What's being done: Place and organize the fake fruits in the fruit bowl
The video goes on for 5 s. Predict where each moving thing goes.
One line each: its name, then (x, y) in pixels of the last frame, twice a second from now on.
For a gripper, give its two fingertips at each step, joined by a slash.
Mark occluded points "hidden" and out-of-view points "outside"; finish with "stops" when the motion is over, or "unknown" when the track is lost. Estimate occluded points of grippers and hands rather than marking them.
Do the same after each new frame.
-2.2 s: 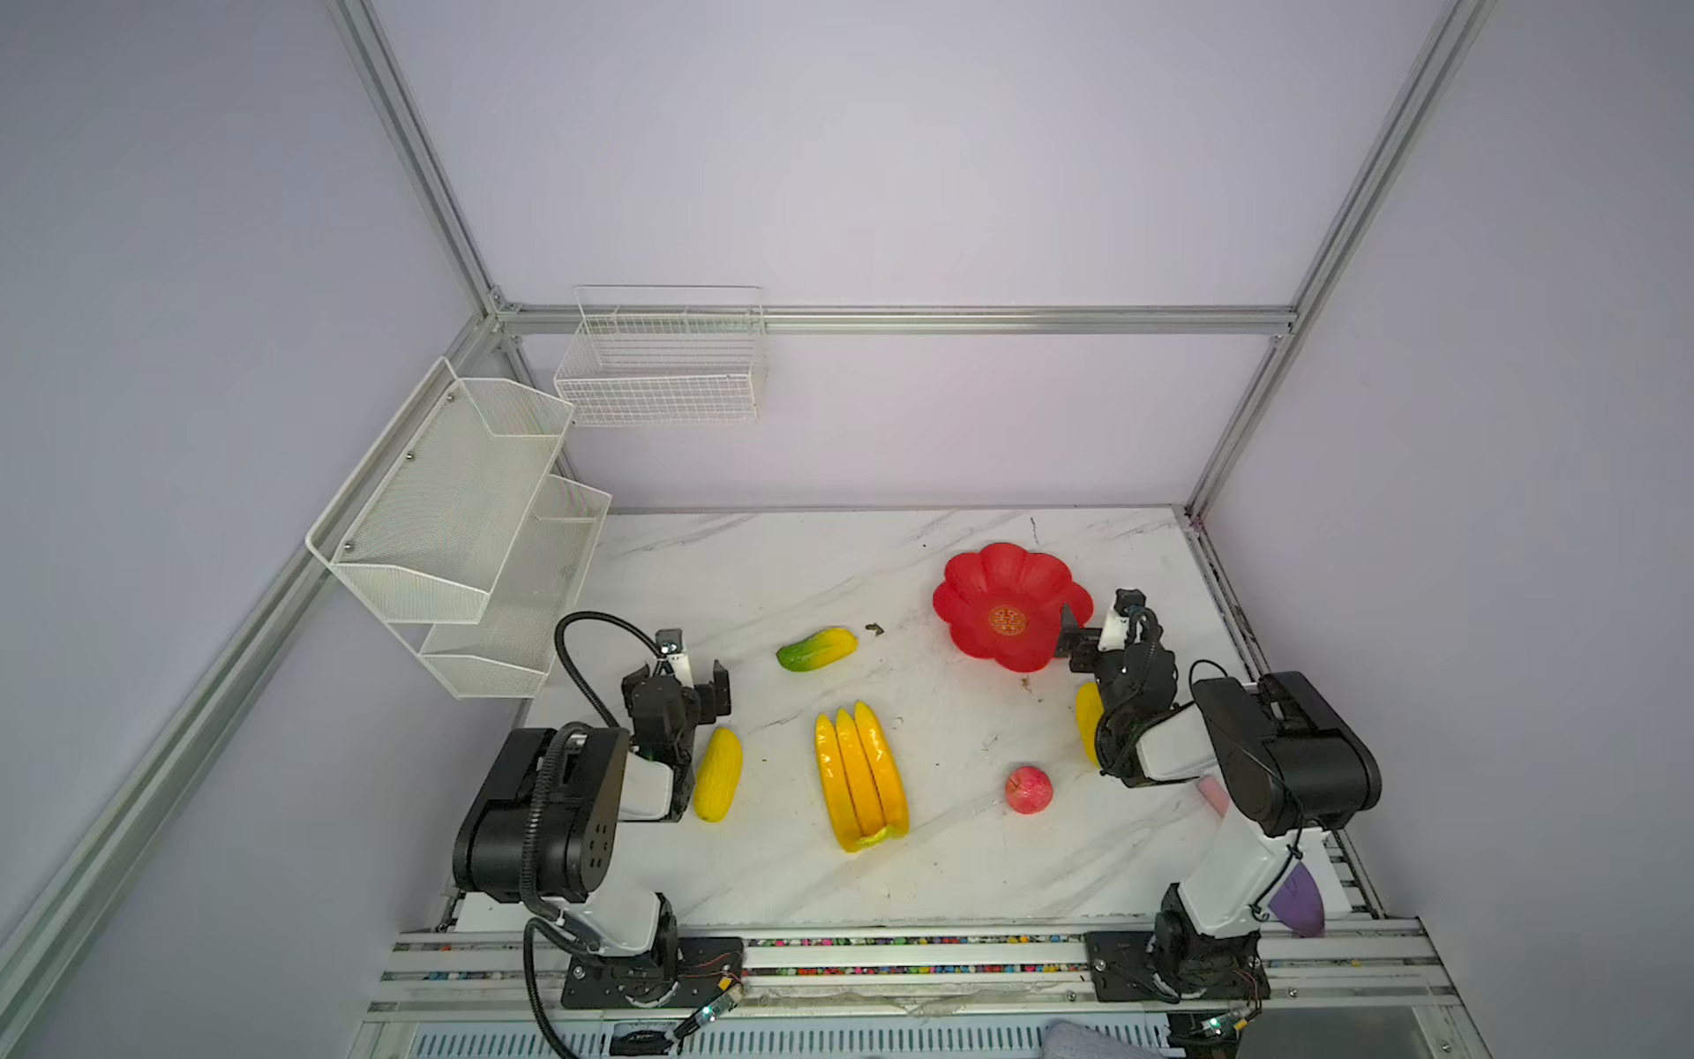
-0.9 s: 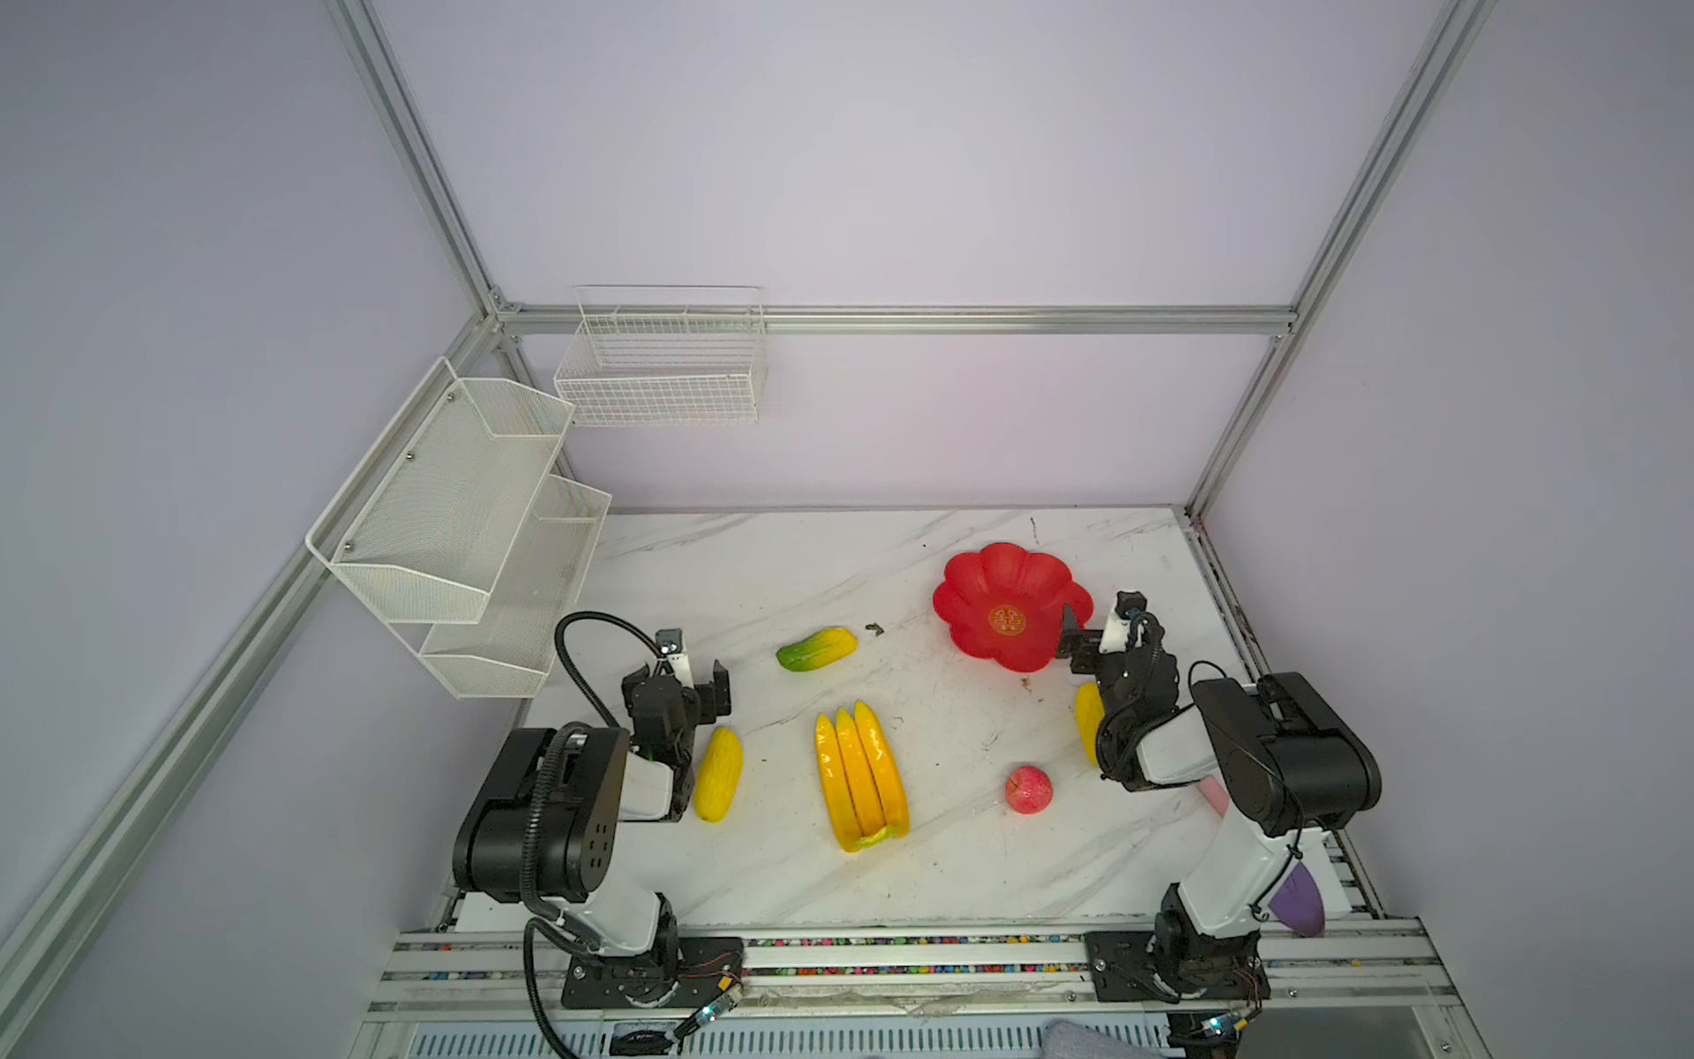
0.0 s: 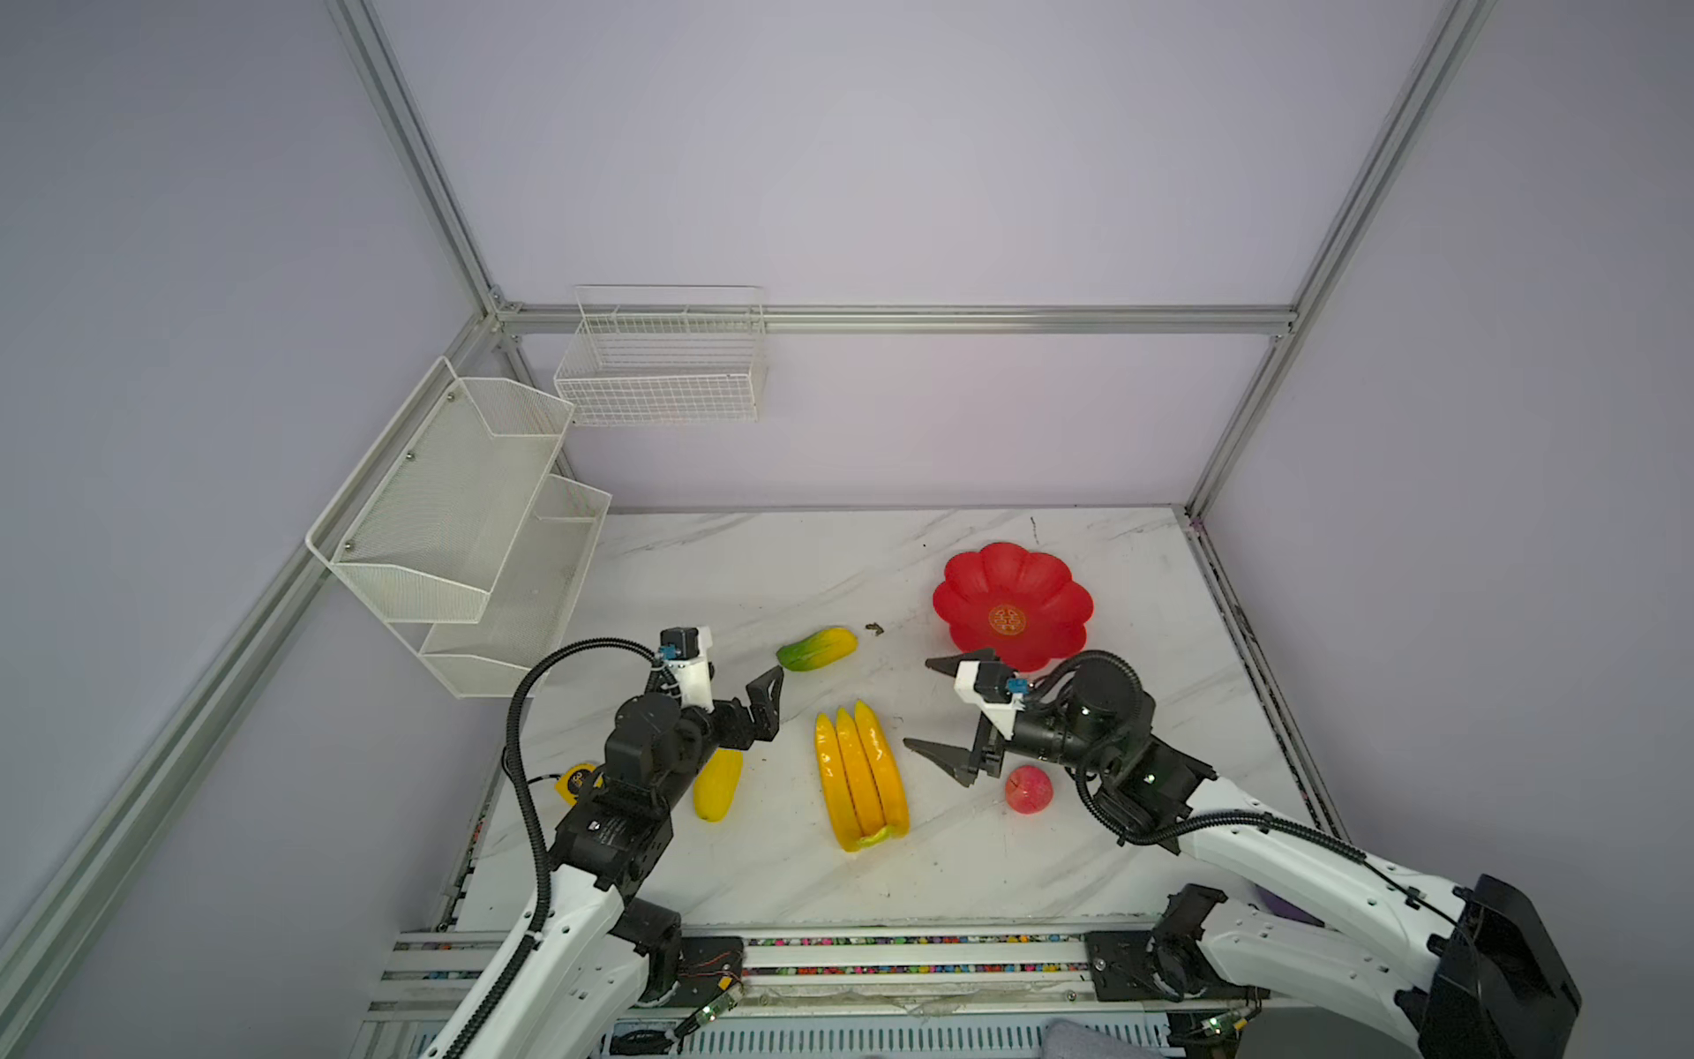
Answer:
yellow banana bunch: (860, 776) (860, 776) (860, 776) (858, 776) (858, 773) (879, 768) (932, 622) (1015, 567) (1015, 589) (1009, 603) (1006, 606)
robot's left gripper: (713, 667)/(779, 671) (723, 724)/(783, 736) (727, 728)/(785, 744) (727, 728)/(786, 744) (727, 728)/(786, 744) (727, 728)/(785, 743) (728, 725)/(786, 740) (763, 689)/(819, 697) stops
robot's right gripper: (906, 744)/(926, 667) (866, 873)/(870, 791) (854, 856)/(861, 793) (859, 865)/(863, 813) (858, 854)/(859, 830) (861, 829)/(861, 820) (892, 680)/(897, 672) (965, 575)/(971, 571) (963, 587)/(969, 583) (958, 601)/(964, 597) (952, 604)/(975, 592)

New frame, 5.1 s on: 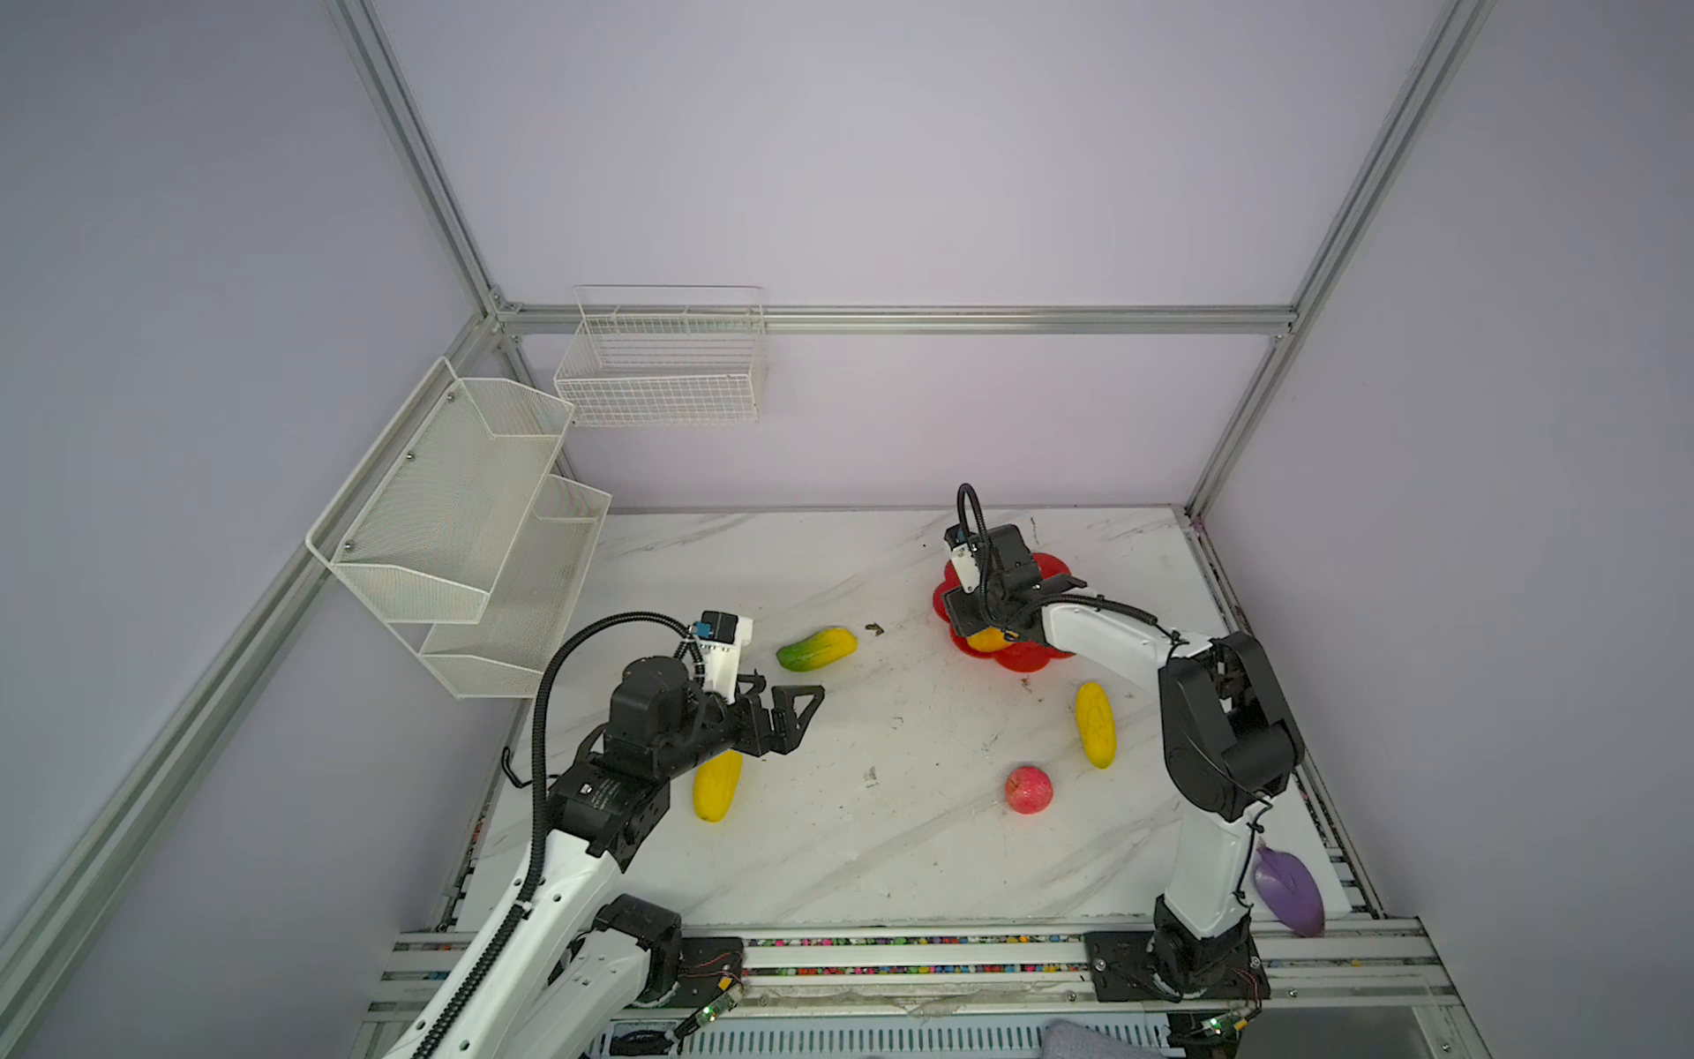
oblong yellow fruit: (1093, 723) (1093, 723) (1093, 723) (1091, 717) (1089, 711) (1080, 686) (1050, 602) (1046, 608) stops
robot's left gripper: (766, 681)/(822, 692) (764, 681)/(820, 694) (830, 695)/(883, 724) (877, 685)/(924, 723) (874, 680)/(920, 720) (842, 686)/(896, 725) (838, 680)/(895, 717) (831, 686)/(889, 723) (827, 687)/(886, 725) (816, 690)/(876, 728) (768, 691)/(834, 729)
robot's right gripper: (948, 606)/(980, 590) (949, 582)/(999, 560) (1065, 649)/(1120, 661) (1062, 706)/(1116, 716) (1079, 720)/(1116, 725) (1069, 666)/(1100, 672) (1041, 597)/(1066, 606) (1054, 602)/(1078, 612) (1044, 606)/(1077, 620) (1039, 567)/(1078, 577) (864, 597)/(903, 564)

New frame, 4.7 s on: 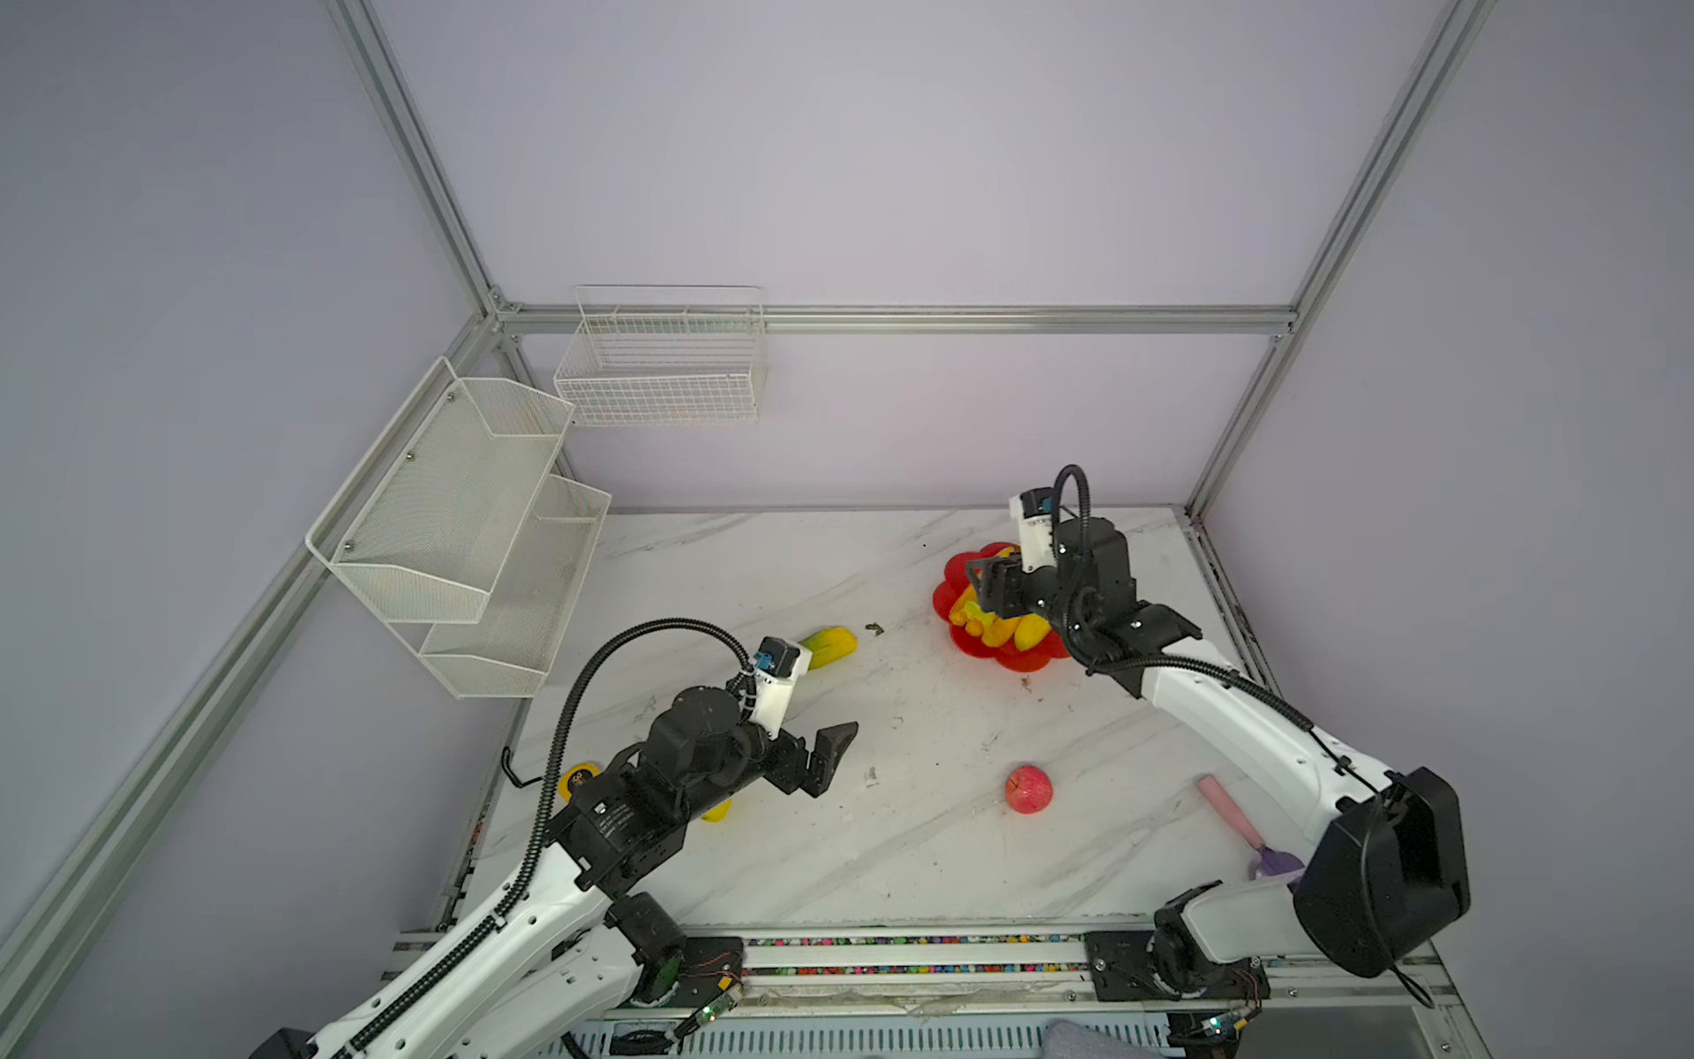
green and yellow mango: (818, 649) (818, 649) (818, 649) (820, 653) (823, 658) (937, 585) (1053, 596) (1069, 624) stops
robot's left gripper: (792, 688)/(855, 728) (754, 692)/(822, 729) (738, 699)/(808, 733) (742, 700)/(812, 735) (743, 697)/(814, 732) (770, 685)/(837, 724) (840, 666)/(898, 710) (849, 662)/(905, 707) (848, 661)/(904, 706) (848, 661)/(904, 706) (737, 694)/(810, 704)
robot's right gripper: (965, 567)/(1008, 558) (826, 644)/(860, 602) (802, 650)/(823, 596) (805, 678)/(819, 627) (817, 679)/(825, 650) (893, 602)/(919, 584) (1060, 595)/(1088, 604) (1053, 618)/(1079, 629) (1055, 614)/(1085, 625) (1054, 607)/(1093, 621) (1009, 581)/(1055, 582)

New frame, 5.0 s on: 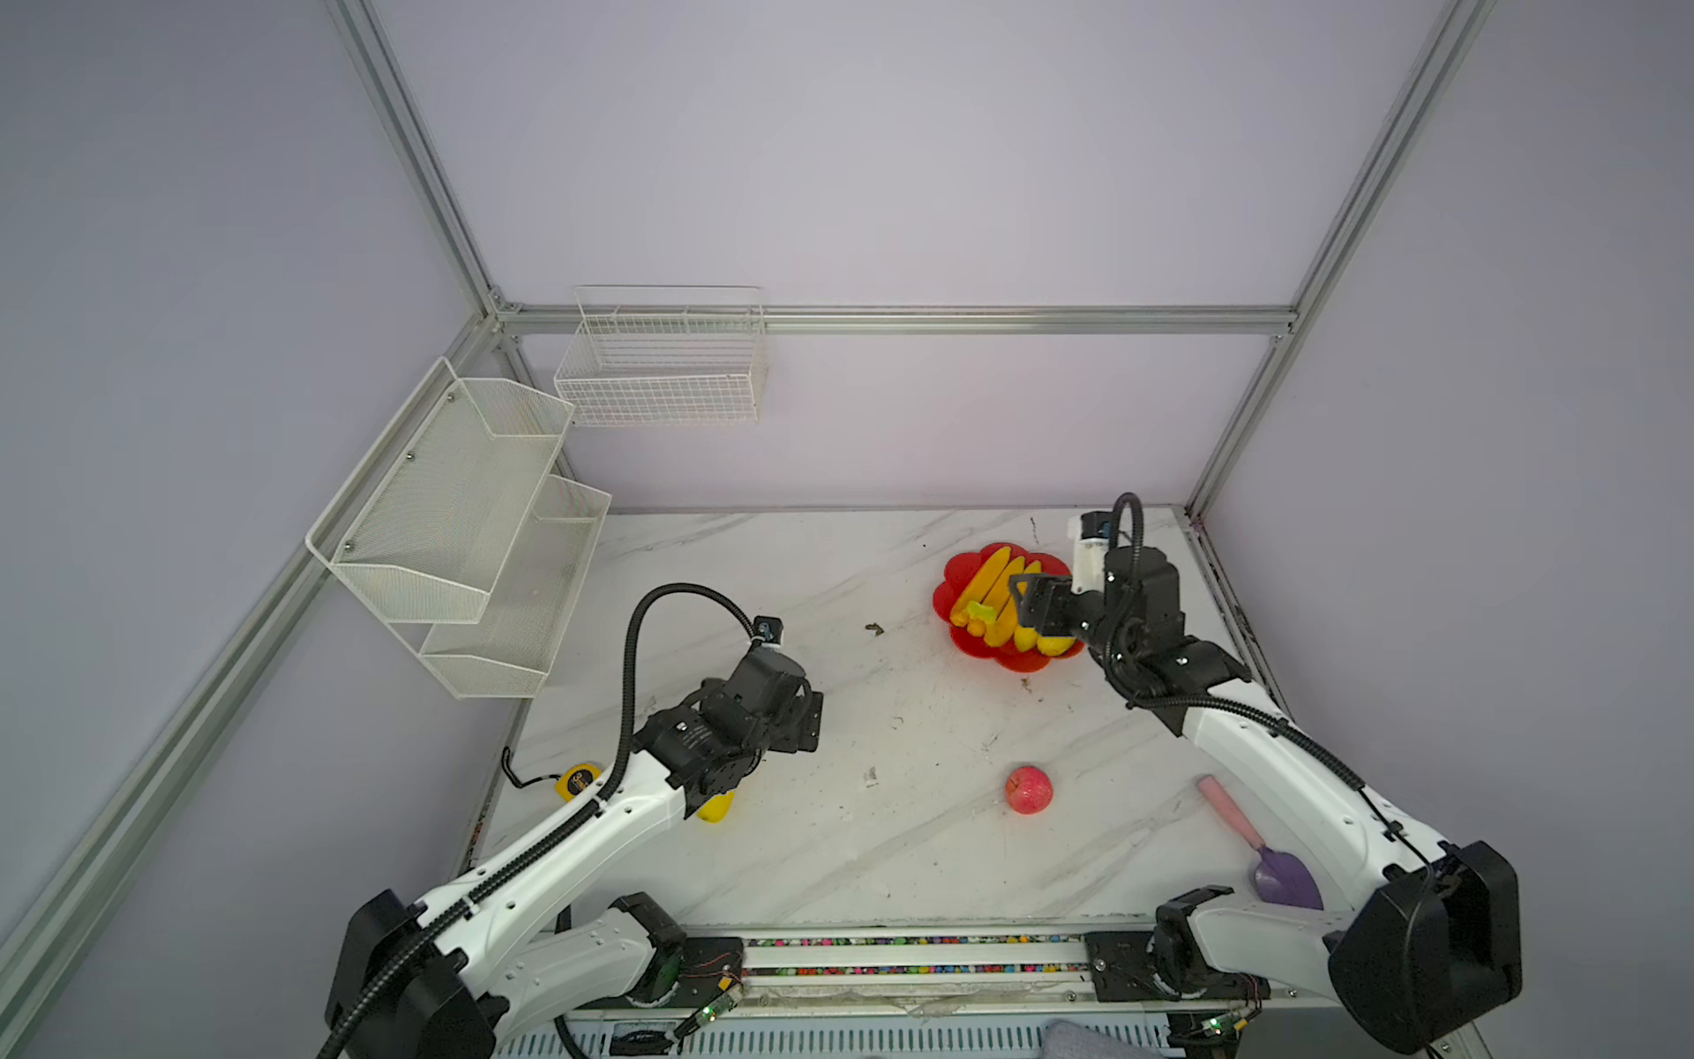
oblong yellow fruit: (717, 773) (717, 773) (731, 773) (757, 770) (908, 627) (1021, 566) (1042, 580) (1026, 591) (1018, 593) stops
robot's left gripper: (737, 694)/(810, 704) (684, 758)/(758, 746) (702, 768)/(759, 758) (740, 766)/(769, 763) (899, 613)/(925, 619) (1023, 555)/(1044, 566) (1050, 575)/(1070, 590) (1039, 574)/(1060, 589) (1032, 580)/(1059, 596) (1028, 585)/(1054, 602) (993, 561)/(1039, 592)
robot's right gripper: (1009, 581)/(1055, 582) (881, 745)/(916, 717) (879, 745)/(915, 719) (914, 710)/(955, 696) (1045, 638)/(1086, 653) (1057, 628)/(1098, 644) (1069, 625)/(1111, 640) (1071, 625)/(1113, 640) (1071, 625)/(1113, 640) (1070, 626)/(1112, 641) (1062, 655)/(1105, 675)

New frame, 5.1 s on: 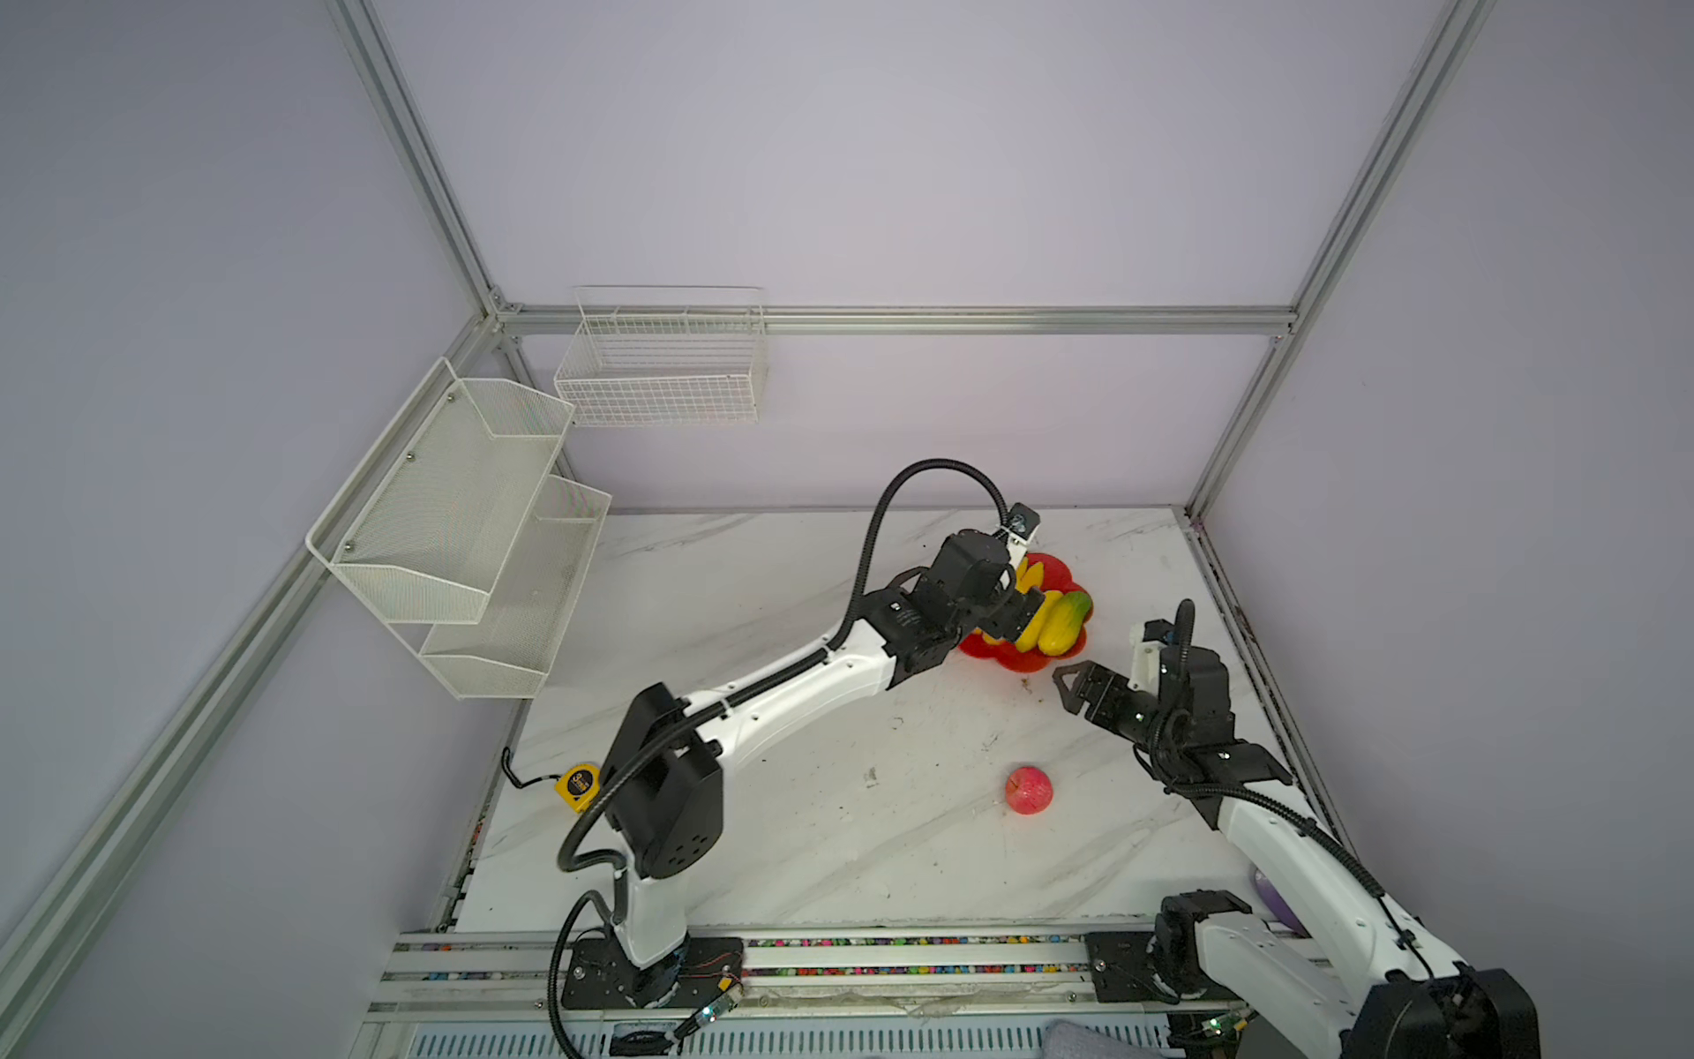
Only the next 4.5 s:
pinkish red apple: (1027, 789) (1027, 789) hidden (1016, 699) (1038, 635) (1032, 631) (1024, 642) stops
robot's left gripper: (979, 550)/(1035, 590) (872, 688)/(926, 747) (855, 703)/(910, 759) (850, 699)/(907, 753) (852, 674)/(914, 720) (847, 673)/(911, 716) (847, 672)/(910, 716) (822, 660)/(890, 698) (628, 688)/(702, 674) (632, 692)/(699, 681)
robot's right gripper: (1054, 673)/(1098, 693) (996, 761)/(1052, 774) (998, 783)/(1043, 791) (986, 735)/(1024, 743) (1024, 616)/(1058, 623) (1014, 619)/(1047, 624) (1008, 628)/(1050, 633) (1057, 584)/(1116, 601) (1121, 635)/(1184, 654) (1097, 638)/(1157, 648)

